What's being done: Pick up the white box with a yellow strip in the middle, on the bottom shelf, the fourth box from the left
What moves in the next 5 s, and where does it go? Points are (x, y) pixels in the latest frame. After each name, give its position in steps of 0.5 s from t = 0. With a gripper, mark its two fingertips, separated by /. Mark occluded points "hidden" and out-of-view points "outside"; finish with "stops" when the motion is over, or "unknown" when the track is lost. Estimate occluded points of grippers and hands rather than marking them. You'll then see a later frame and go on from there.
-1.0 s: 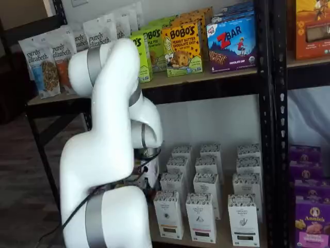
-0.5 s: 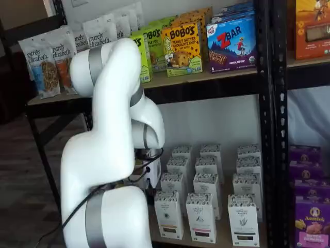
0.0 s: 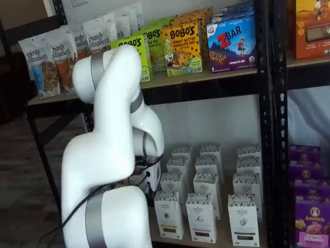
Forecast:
gripper: (152, 203)/(157, 188) (154, 201)/(159, 186) (158, 200)/(162, 185) (160, 199)/(165, 185) (162, 202)/(166, 188) (163, 205)/(168, 191) (164, 208)/(168, 193) (164, 208)/(168, 195) (164, 208)/(168, 197) stops

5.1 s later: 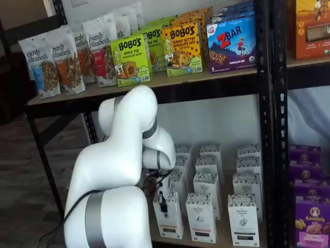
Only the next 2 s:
white box with yellow strip: (168, 215) (167, 216) (164, 219) (162, 222) (161, 224)
gripper: (165, 207)/(167, 198) (163, 209)/(165, 199) (160, 212)/(163, 203) (158, 215)/(161, 205) (154, 215)/(158, 204)

